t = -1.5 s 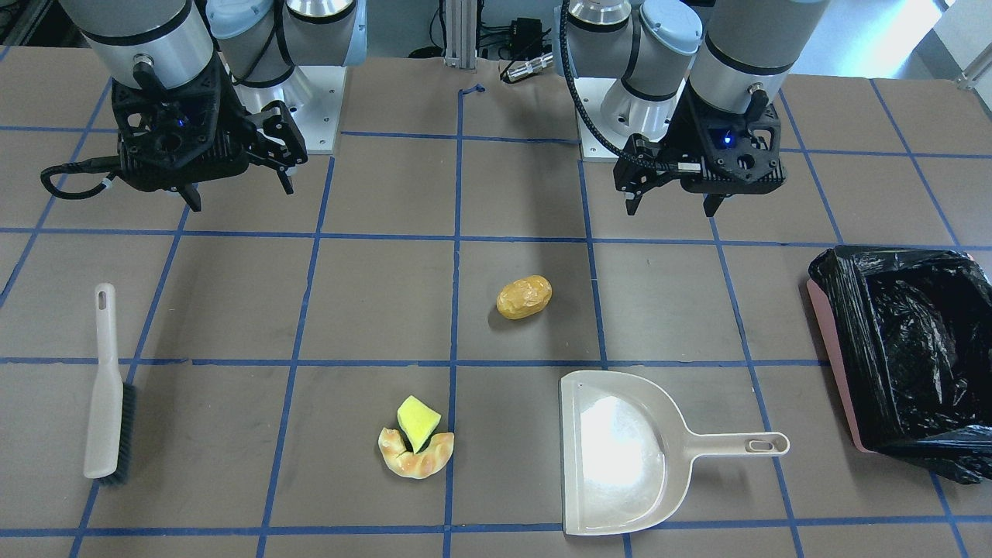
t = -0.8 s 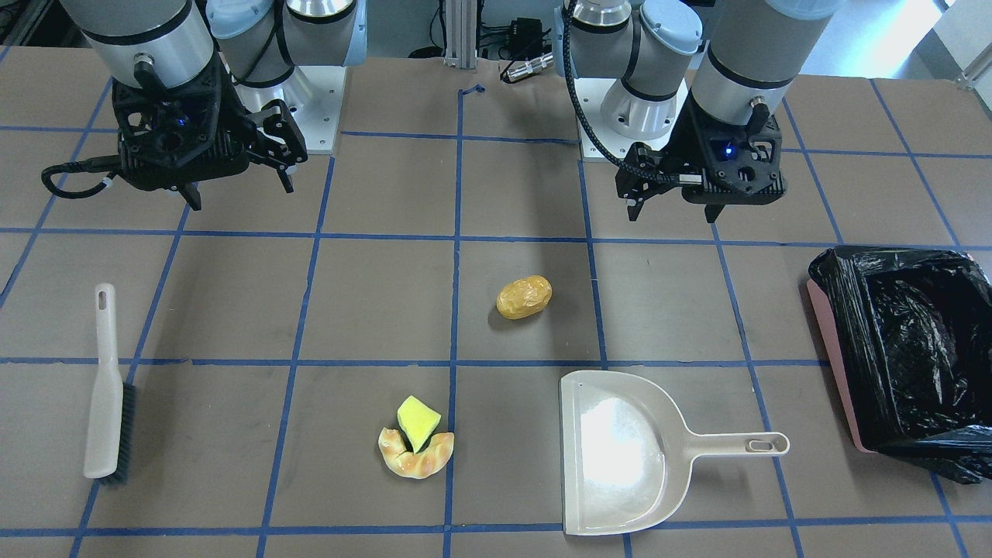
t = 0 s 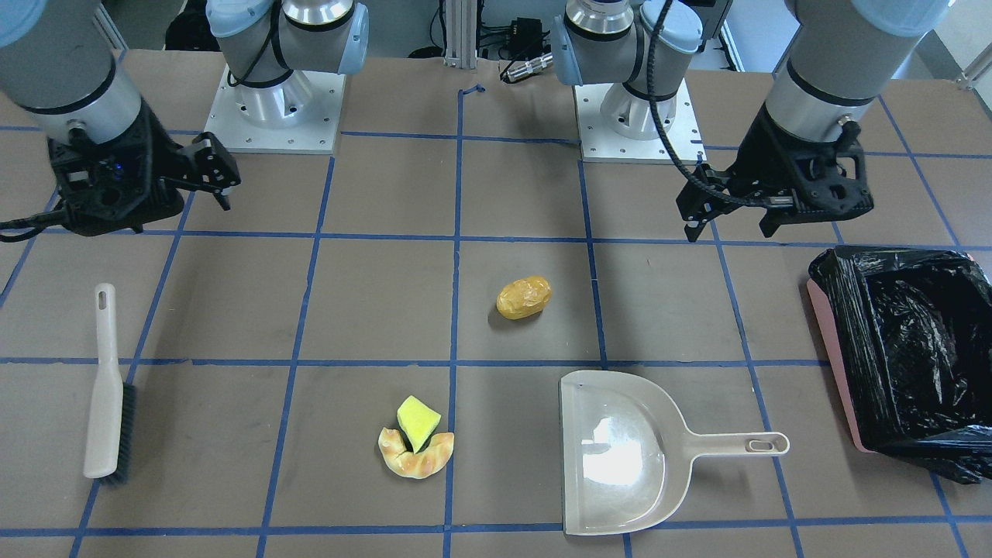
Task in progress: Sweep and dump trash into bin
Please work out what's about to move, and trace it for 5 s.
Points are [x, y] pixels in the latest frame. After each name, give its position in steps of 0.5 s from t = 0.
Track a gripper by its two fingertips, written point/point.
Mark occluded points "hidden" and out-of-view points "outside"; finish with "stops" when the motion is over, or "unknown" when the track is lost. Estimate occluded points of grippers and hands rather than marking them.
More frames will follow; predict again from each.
white hand brush: [107, 391] [107, 391] [107, 391] [107, 391] [107, 391] [107, 391] [107, 391] [107, 391] [112, 389] [123, 384] [134, 379]
robot's left gripper: [760, 234]/[692, 240] [791, 237]/[747, 272] [790, 304]/[784, 359] [775, 393]/[785, 457] [743, 440]/[750, 502] [746, 439]/[751, 501] [748, 432]/[753, 496] [735, 419]/[741, 482] [724, 420]/[730, 481] [724, 421]/[729, 479] [725, 437]/[727, 459]
robot's right gripper: [223, 206]/[144, 226] [145, 228]/[72, 247] [130, 269]/[63, 284] [132, 293]/[72, 304] [136, 300]/[81, 309] [136, 305]/[89, 312] [124, 309]/[87, 315] [120, 309]/[89, 314] [124, 306]/[93, 311] [123, 304]/[102, 308] [122, 301]/[103, 304]

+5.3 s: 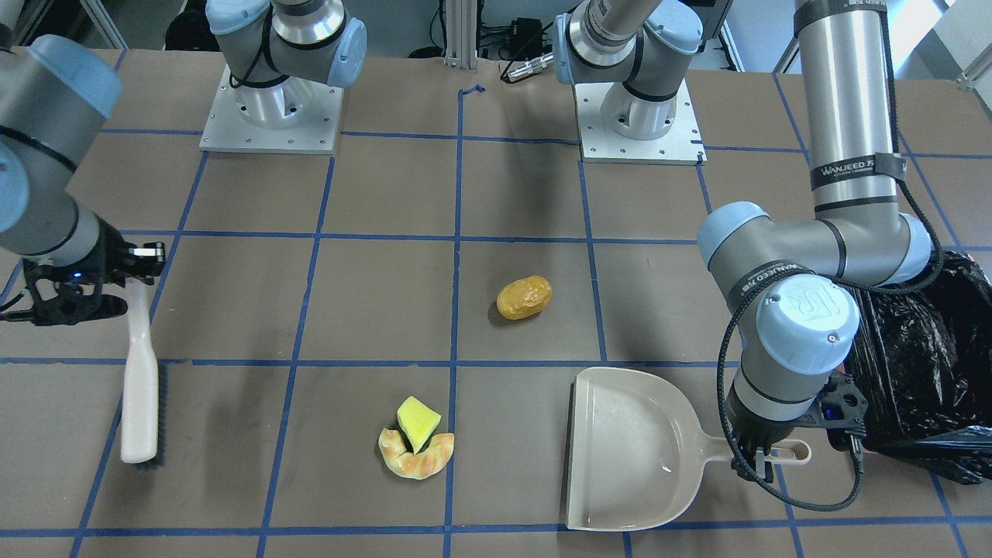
white hand brush: [141, 377] [219, 377] [296, 377] [344, 380] [383, 384] [413, 388] [416, 390] [420, 394] [437, 403] [469, 413] [500, 423]
beige dustpan: [648, 450] [620, 445] [592, 441] [578, 447] [567, 455] [564, 462] [580, 461] [591, 462] [593, 464] stops
yellow sponge piece: [417, 422] [417, 422] [417, 422] [425, 424] [435, 428] [444, 431] [448, 432] [453, 434] [475, 443] [530, 457] [585, 472]
curved croissant: [415, 457] [415, 457] [415, 457] [425, 462] [438, 468] [449, 473] [455, 475] [462, 479] [481, 489] [516, 505] [551, 520]
robot's left gripper: [736, 442]/[739, 465] [688, 448]/[691, 471] [670, 429]/[673, 452] [655, 426]/[658, 449] [648, 440]/[652, 463] [644, 442]/[648, 465] [663, 442]/[666, 465] [678, 442]/[683, 466] [677, 443]/[682, 466] [669, 451]/[674, 474] [668, 452]/[673, 475]
robot's right gripper: [148, 281]/[128, 284] [280, 276]/[261, 275] [335, 278]/[317, 276] [373, 278]/[356, 275] [412, 288]/[395, 286] [433, 296]/[416, 295] [435, 298]/[418, 297] [436, 300]/[419, 299] [449, 313]/[432, 313] [496, 322]/[480, 325] [501, 327]/[484, 330]

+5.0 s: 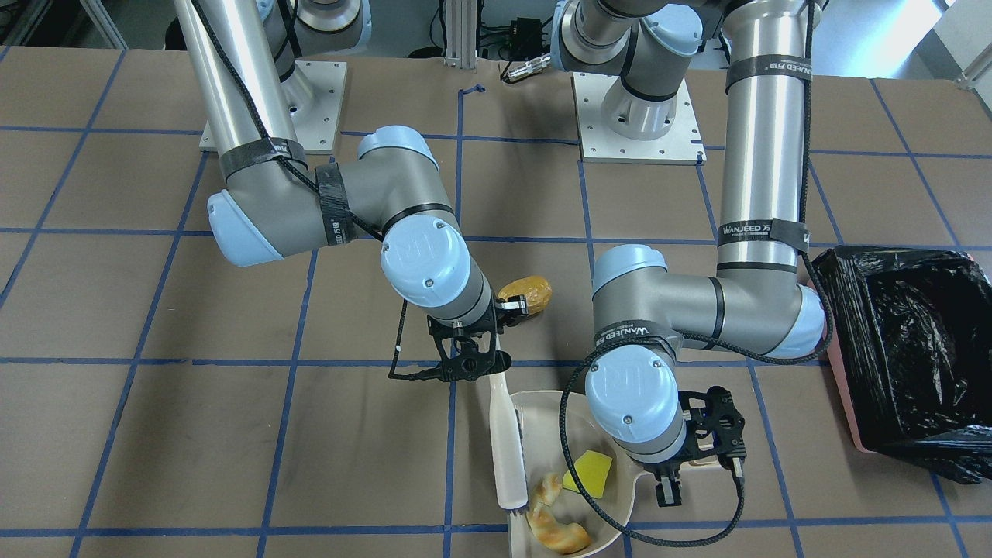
white hand brush: [502, 423] [446, 363] [393, 304] [412, 274] [432, 247] [461, 255] [481, 262] [493, 272] [516, 291] [539, 309] [553, 325]
beige dustpan: [587, 470] [602, 447] [616, 422] [637, 363] [655, 311] [644, 320] [631, 325] [622, 325] stops
golden potato: [524, 298] [524, 298] [524, 298] [524, 298] [524, 298] [524, 298] [524, 298] [530, 299] [552, 304] [574, 309] [587, 314]
yellow sponge piece: [587, 473] [604, 455] [621, 436] [641, 381] [658, 332] [650, 339] [638, 342] [626, 342] stops
curved croissant: [553, 521] [565, 494] [578, 465] [601, 404] [621, 348] [618, 359] [608, 365] [597, 365] [597, 368] stops
robot's left gripper: [668, 452]/[673, 475] [663, 448]/[667, 472] [706, 418]/[708, 441] [755, 345]/[755, 367] [735, 307]/[736, 326] [719, 303]/[724, 321] [704, 301]/[709, 319] [693, 300]/[698, 318] stops
robot's right gripper: [500, 325]/[483, 329] [457, 278]/[439, 280] [418, 209]/[400, 207] [438, 174]/[423, 170] [473, 171]/[459, 166] [500, 182]/[486, 177] [517, 189]/[503, 185] [523, 200]/[509, 197] [540, 222]/[526, 220] [570, 245]/[555, 244] [569, 250]/[554, 250]

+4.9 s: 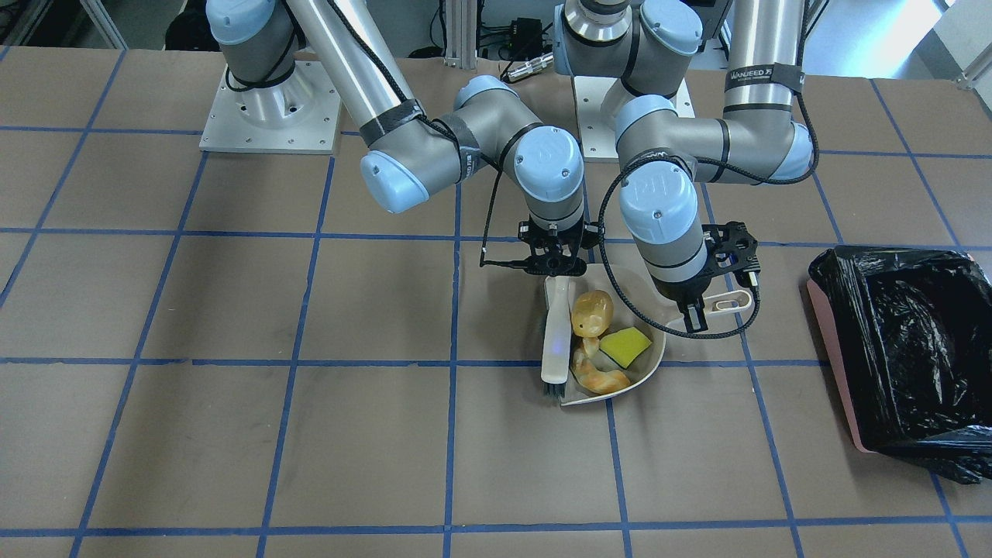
white hand brush: [556, 324] [542, 329] [531, 332] [485, 345] [392, 374] [298, 402] [236, 404] [174, 406] [111, 408] stops
beige dustpan: [622, 330] [615, 334] [611, 336] [612, 338] [615, 343] [618, 347] [713, 343] [811, 338] [908, 334] [954, 333] [986, 333]
golden potato: [591, 313] [575, 318] [564, 320] [565, 320] [569, 323] [573, 325] [684, 318] [797, 311] [910, 303] [959, 303] [985, 307]
yellow sponge piece: [625, 347] [618, 353] [613, 356] [613, 357] [618, 362] [623, 367] [725, 364] [829, 360] [934, 357] hidden hidden
curved croissant: [597, 372] [589, 376] [584, 378] [585, 379] [589, 385] [594, 390] [697, 386] [804, 382] [910, 377] [957, 373] [989, 370]
robot's left gripper: [692, 305]/[697, 323] [684, 313]/[688, 331] [683, 315]/[688, 334] [680, 317]/[684, 336] [681, 319]/[685, 337] [693, 328]/[699, 348] [757, 343]/[767, 364] [882, 338]/[896, 360] outside outside outside
robot's right gripper: [571, 250]/[557, 249] [544, 252]/[529, 251] [528, 254]/[512, 254] [524, 254]/[509, 255] [456, 270]/[439, 269] [343, 299]/[324, 297] [225, 318]/[205, 316] [161, 329]/[142, 328] [143, 320]/[125, 319] [141, 318]/[123, 317] [147, 319]/[111, 317]

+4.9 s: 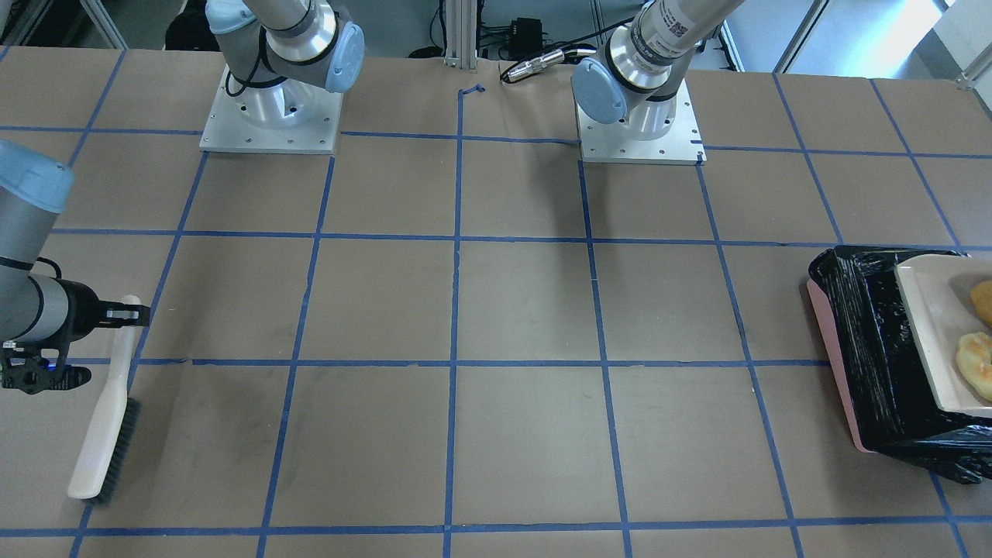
beige dustpan: [986, 333] hidden hidden hidden hidden hidden [918, 395] [860, 406] [759, 423] [665, 441] [662, 447]
golden potato: [990, 304] [960, 316] [928, 328] [897, 329] [878, 307] [875, 313] [874, 312] hidden hidden hidden hidden
curved croissant: [989, 370] hidden hidden hidden [909, 411] hidden hidden hidden hidden [913, 425] [913, 425]
robot's left gripper: outside outside outside outside outside outside outside [913, 404]/[918, 429] [796, 422]/[801, 446] [748, 438]/[751, 461] [742, 450]/[746, 473]
robot's right gripper: [142, 318]/[117, 317] [146, 321]/[85, 318] [104, 292]/[24, 289] [153, 216]/[64, 214] [243, 178]/[162, 176] [252, 172]/[173, 169] [251, 174]/[172, 173] [250, 176]/[171, 174] [250, 175]/[172, 173] [253, 181]/[174, 180] [264, 186]/[186, 187]

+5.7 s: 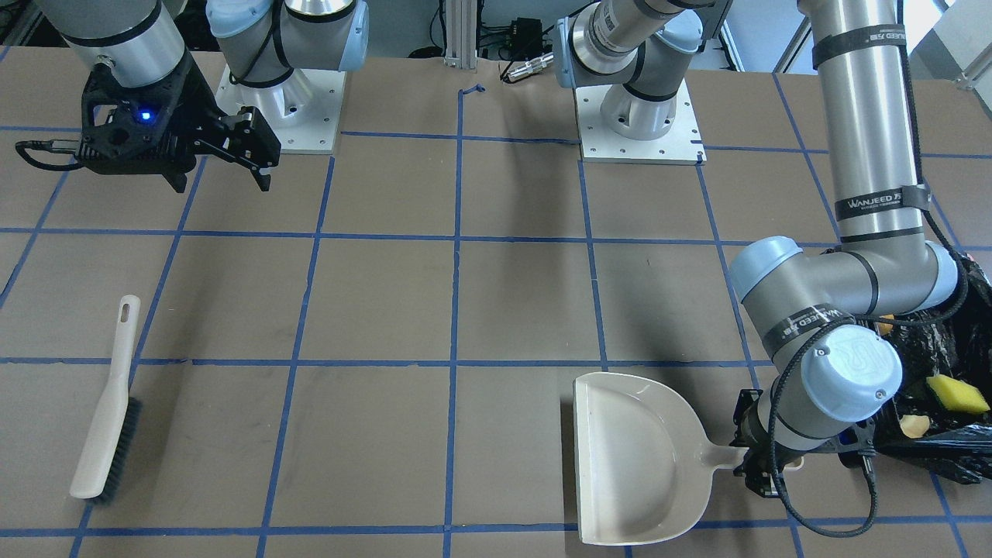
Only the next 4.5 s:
robot's left gripper: [737, 449]/[742, 472] [737, 441]/[741, 464] [751, 448]/[755, 471] [757, 453]/[761, 476] [753, 449]/[758, 478] [735, 439]/[736, 469] [784, 393]/[762, 415] [812, 276]/[741, 305] [735, 241]/[666, 258] [720, 232]/[648, 236]

